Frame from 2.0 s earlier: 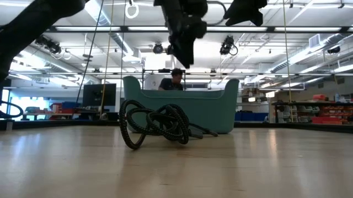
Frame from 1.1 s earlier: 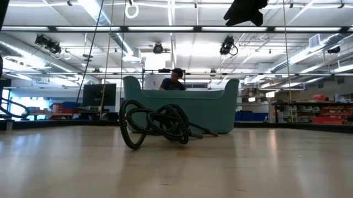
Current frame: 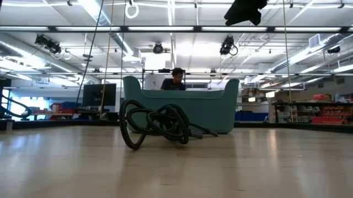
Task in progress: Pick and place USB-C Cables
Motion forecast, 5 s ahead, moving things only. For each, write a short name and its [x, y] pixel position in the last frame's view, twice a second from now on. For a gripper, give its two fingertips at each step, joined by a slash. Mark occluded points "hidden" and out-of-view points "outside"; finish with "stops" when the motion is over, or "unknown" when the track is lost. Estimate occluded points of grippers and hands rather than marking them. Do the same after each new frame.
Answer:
robot's left gripper: outside outside outside [159, 10]/outside [156, 58]/[167, 52] [135, 78]/[149, 76] [135, 78]/[152, 75] [140, 76]/[164, 69] [140, 76]/[164, 69] [132, 109]/[158, 108] [142, 120]/[165, 120]

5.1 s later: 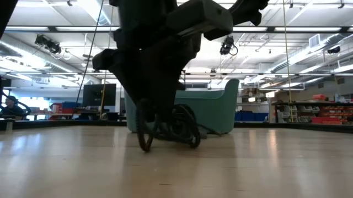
black braided USB-C cable: [175, 125] [176, 96] [175, 9] [181, 36] [179, 54] [178, 69] [177, 84] [176, 96] hidden [173, 105] [173, 105]
robot's left gripper: [148, 120]/[164, 120] [159, 91]/[160, 90] [157, 6]/[158, 6] [166, 31]/[166, 31] [161, 50]/[161, 50] [145, 68]/[145, 68] [153, 86]/[153, 86] [147, 98]/[146, 98] [148, 108]/[148, 108] [160, 90]/[159, 87] [152, 39]/[156, 34]
robot's right gripper: [227, 21]/[228, 26] [227, 21]/[228, 26] [227, 22]/[228, 27] [228, 23]/[229, 28] [227, 25]/[229, 30] [227, 31]/[230, 35] [228, 35]/[231, 39] [228, 36]/[231, 40] [228, 36]/[231, 40] [228, 36]/[231, 40] [228, 40]/[231, 44]

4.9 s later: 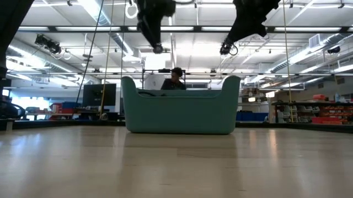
black braided USB-C cable: [173, 105] [173, 105] [173, 105] [173, 105] [173, 105] [173, 105] hidden [190, 103] [182, 102] [179, 101] [178, 101]
teal plastic bin: [181, 107] [181, 107] [181, 107] [181, 107] [181, 107] [181, 107] [201, 103] [197, 102] [192, 101] [190, 101] [188, 101]
robot's left gripper: [156, 49]/[159, 45] [139, 0]/outside outside stops
robot's right gripper: [228, 38]/[231, 42] [227, 72]/[230, 74] [221, 82]/[224, 84] [225, 76]/[228, 78] [223, 84]/[225, 86] [221, 98]/[224, 100] [224, 100]/[224, 100] [229, 100]/[229, 100] [236, 97]/[236, 97] [236, 97]/[236, 97] [226, 95]/[229, 97]

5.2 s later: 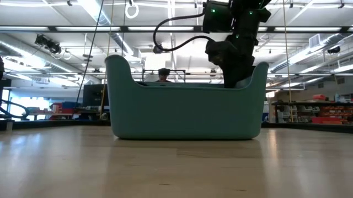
robot's right gripper: [228, 95]/[232, 97] [230, 93]/[235, 95] [230, 93]/[234, 96] [223, 56]/[227, 61] outside/[250, 6] outside outside outside outside outside outside

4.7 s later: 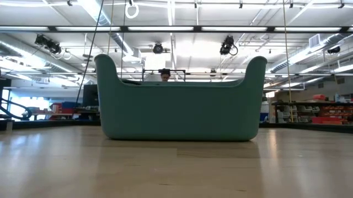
robot's left gripper: outside outside outside outside [80, 30]/[78, 27] [89, 34]/[88, 32] [89, 32]/[88, 31] [89, 35]/[88, 33] [88, 44]/[87, 43] [97, 50]/[96, 49] [97, 49]/[97, 48]
robot's right gripper: outside outside outside outside outside [280, 25]/[279, 27] [278, 40]/[277, 41] [277, 48]/[275, 49] [276, 49]/[275, 50] [275, 50]/[274, 51] [273, 53]/[273, 54]

